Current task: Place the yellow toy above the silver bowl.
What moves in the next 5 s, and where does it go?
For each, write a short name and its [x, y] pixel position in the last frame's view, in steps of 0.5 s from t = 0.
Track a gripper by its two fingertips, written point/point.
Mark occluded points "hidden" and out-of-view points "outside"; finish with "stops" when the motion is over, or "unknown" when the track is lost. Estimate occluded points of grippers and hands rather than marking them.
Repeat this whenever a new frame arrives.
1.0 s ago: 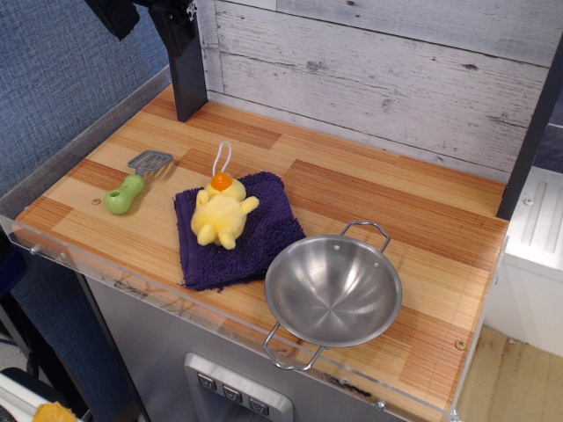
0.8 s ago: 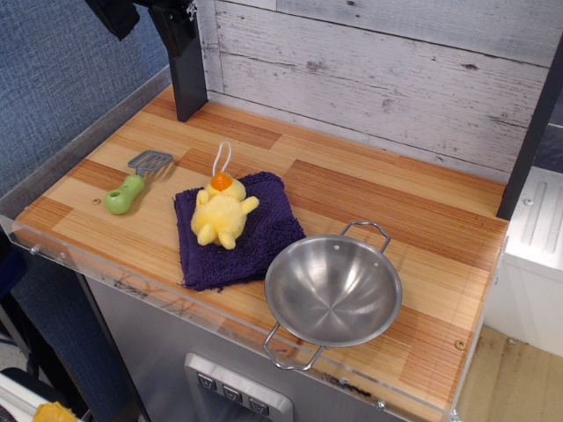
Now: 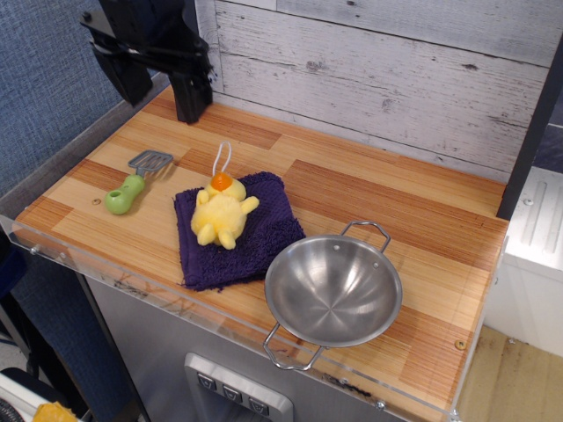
yellow plush duck: [222, 212] [222, 212] [222, 212] [230, 211] [239, 209] [241, 173] [242, 117] [338, 102] [389, 131] [390, 177] [416, 194]
purple folded towel: [236, 230] [236, 230] [236, 230] [250, 230] [264, 229] stops
black robot gripper: [138, 101]/[193, 120] [165, 146]/[218, 162] [183, 179]/[236, 197] [200, 200]/[248, 215] [217, 222]/[259, 233] [223, 181]/[258, 193] [224, 120]/[256, 134] [317, 103]/[346, 122] [368, 133]/[394, 151] [372, 178]/[395, 198] [397, 195]/[420, 215]

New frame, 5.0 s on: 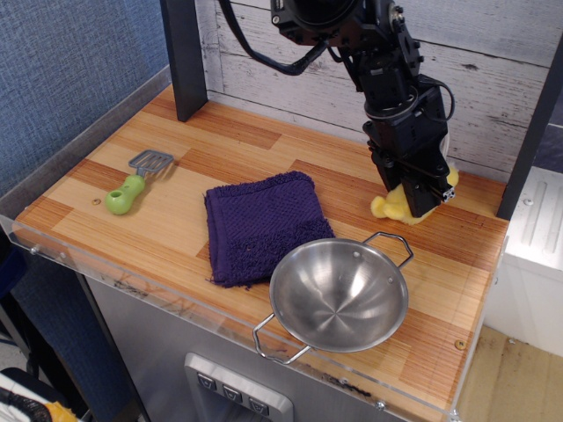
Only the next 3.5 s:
black robot gripper: [397, 195]/[420, 215] [392, 192]/[432, 222] [387, 182]/[427, 209] [379, 54]/[427, 71] outside outside outside outside

